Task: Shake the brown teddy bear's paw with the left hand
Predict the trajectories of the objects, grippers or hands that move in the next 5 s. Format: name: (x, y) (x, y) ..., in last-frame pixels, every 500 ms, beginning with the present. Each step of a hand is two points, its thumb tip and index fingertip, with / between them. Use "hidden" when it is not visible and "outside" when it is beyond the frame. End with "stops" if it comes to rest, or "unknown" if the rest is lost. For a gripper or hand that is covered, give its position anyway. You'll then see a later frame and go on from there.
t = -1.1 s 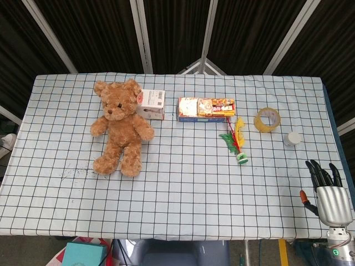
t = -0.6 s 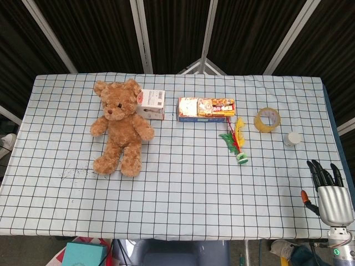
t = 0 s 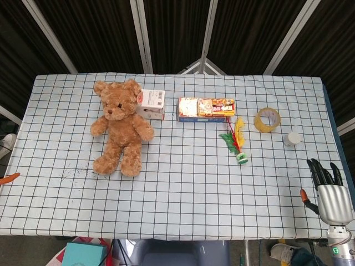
left robot hand: (19, 174)/(0, 153) (57, 149)/(50, 131) (87, 136)/(82, 124) (95, 131)/(92, 121) (103, 131)/(97, 119) (101, 130)/(97, 119) (99, 129)/(96, 120) (101, 130)/(97, 122) (102, 126)/(98, 118) (99, 125)/(95, 117) (100, 125)/(95, 117)
right robot hand: (302, 190)/(308, 160) (305, 187)/(312, 158) (307, 187)/(316, 157) (309, 186)/(318, 156) (310, 186)/(320, 156) stops

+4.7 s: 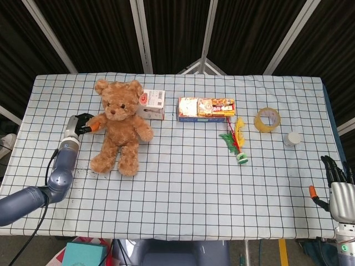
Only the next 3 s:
left robot hand: (99, 125)/(94, 116) (101, 126)/(96, 118) (100, 130)/(95, 121) (102, 129)/(97, 121) (106, 131)/(96, 117) (96, 135)/(84, 115) (54, 148)/(38, 115)

